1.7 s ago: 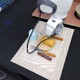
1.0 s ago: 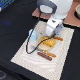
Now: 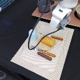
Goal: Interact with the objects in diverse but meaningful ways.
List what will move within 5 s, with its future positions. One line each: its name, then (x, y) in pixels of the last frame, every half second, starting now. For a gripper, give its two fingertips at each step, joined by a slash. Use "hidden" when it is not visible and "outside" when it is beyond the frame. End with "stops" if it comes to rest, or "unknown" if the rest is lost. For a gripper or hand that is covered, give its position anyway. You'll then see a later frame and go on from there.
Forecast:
white and blue toy fish: (63, 24) (60, 22) (53, 27) (47, 34) (38, 42) (29, 50) (26, 58) (26, 59) stops
robot gripper: (61, 24)/(64, 21) (57, 22)/(61, 19) (51, 27)/(55, 24) (45, 34)/(49, 31) (36, 41)/(40, 39) (27, 49)/(32, 46) (23, 56)/(30, 52) (21, 54)/(32, 49) (23, 48)/(35, 40) (25, 39)/(35, 30) (29, 32)/(37, 23)

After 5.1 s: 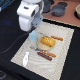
robot gripper: (30, 30)/(37, 21) (33, 31)/(35, 22) (36, 32)/(33, 23) (37, 32)/(33, 22) (36, 32)/(34, 22) (35, 33)/(34, 23) (34, 34)/(34, 24) (34, 36)/(34, 26) (34, 38)/(34, 28) (34, 38)/(34, 30) (34, 38)/(34, 31)

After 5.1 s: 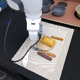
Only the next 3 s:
light blue toy carton: hidden (44, 20) (50, 17) (55, 17) (55, 22) (54, 25) (54, 27)
robot gripper: (34, 37)/(34, 31) (43, 26)/(42, 20) (53, 18)/(51, 12) (58, 18)/(55, 13) (58, 22)/(55, 16) (58, 24)/(54, 17) (58, 25)/(54, 18)

